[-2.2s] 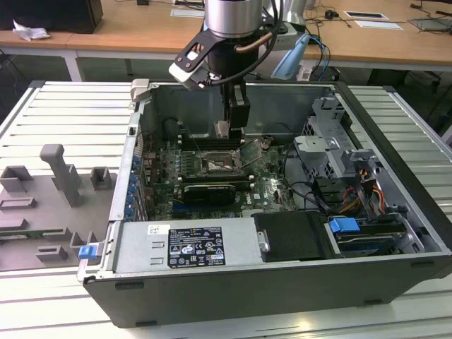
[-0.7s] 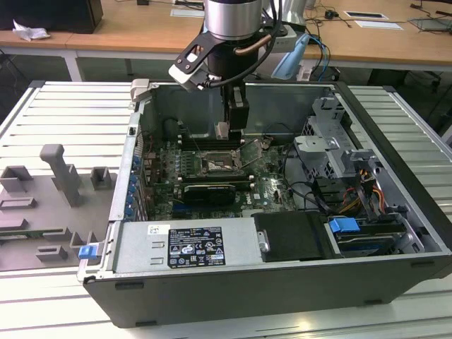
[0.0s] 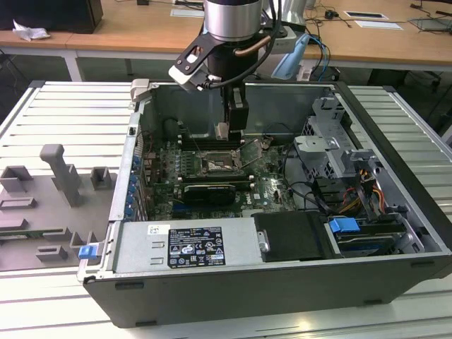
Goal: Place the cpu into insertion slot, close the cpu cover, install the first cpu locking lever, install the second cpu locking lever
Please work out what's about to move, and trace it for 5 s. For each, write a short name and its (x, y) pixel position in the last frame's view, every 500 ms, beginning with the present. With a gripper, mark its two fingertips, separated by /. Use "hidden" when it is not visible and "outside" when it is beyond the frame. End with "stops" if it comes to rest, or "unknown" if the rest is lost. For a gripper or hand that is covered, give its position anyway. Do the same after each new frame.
square silver CPU: (227, 131) (226, 134) (226, 136) (226, 139) (226, 140) (225, 141) (225, 142) (224, 144) (224, 146) (223, 148) (222, 150)
gripper: (234, 144)/(230, 128) (234, 145)/(230, 129) (233, 149)/(230, 134) (233, 152)/(230, 136) (233, 153)/(230, 138) (233, 154)/(230, 139) (232, 154)/(229, 139) (231, 154)/(228, 139) (230, 155)/(227, 140) (229, 158)/(227, 144) (227, 162)/(224, 147)

